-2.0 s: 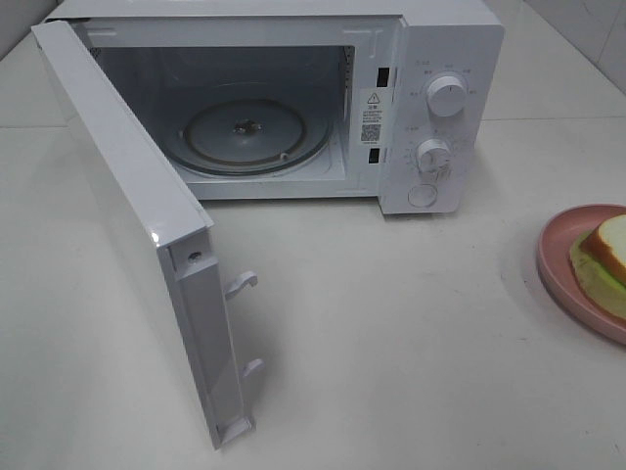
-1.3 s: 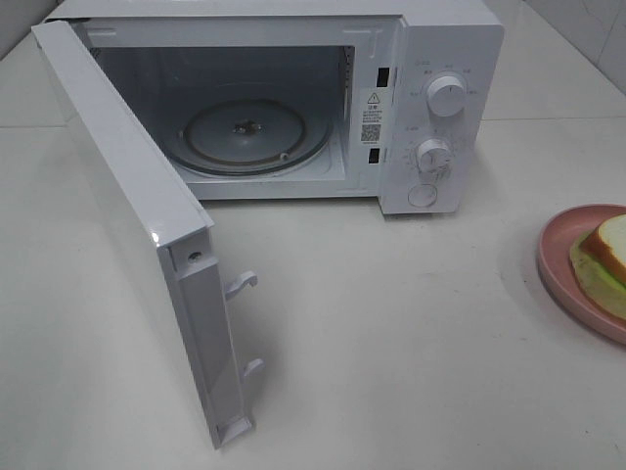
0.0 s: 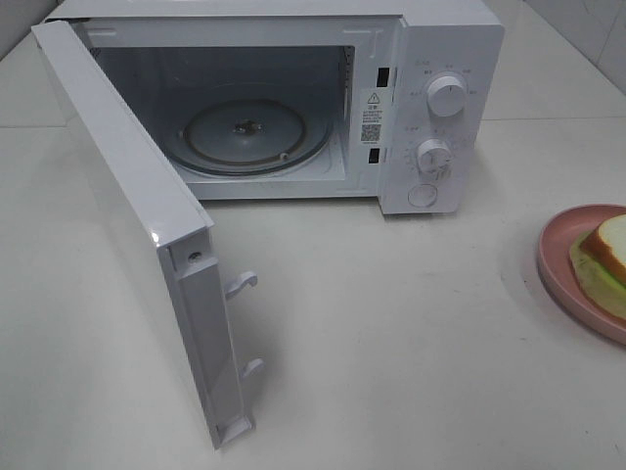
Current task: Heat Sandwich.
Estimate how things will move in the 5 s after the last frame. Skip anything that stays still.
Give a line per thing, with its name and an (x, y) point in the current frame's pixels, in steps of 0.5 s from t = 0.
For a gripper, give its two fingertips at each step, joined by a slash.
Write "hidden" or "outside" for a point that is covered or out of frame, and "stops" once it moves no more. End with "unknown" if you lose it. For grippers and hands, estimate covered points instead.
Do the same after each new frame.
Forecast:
white microwave door: (140, 211) (140, 211) (140, 211) (140, 211) (140, 211) (140, 211) (140, 211) (144, 211) (212, 174) (226, 148) (231, 134)
black robot gripper: outside outside outside outside outside outside (21, 145)/(23, 204) (89, 161)/(91, 224) (159, 142)/(166, 203) (233, 129)/(249, 184) (293, 115)/(316, 164)

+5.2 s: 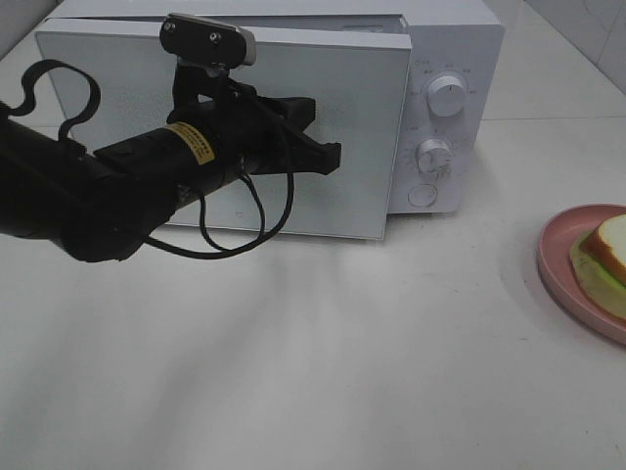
black robot gripper: (314, 110)/(339, 157) (339, 96)/(369, 135) (370, 94)/(401, 132) (377, 93)/(408, 131) (357, 95)/(388, 131) (340, 127)/(361, 165) (331, 178)/(335, 222) (260, 184)/(258, 238) (111, 163)/(123, 228) outside outside

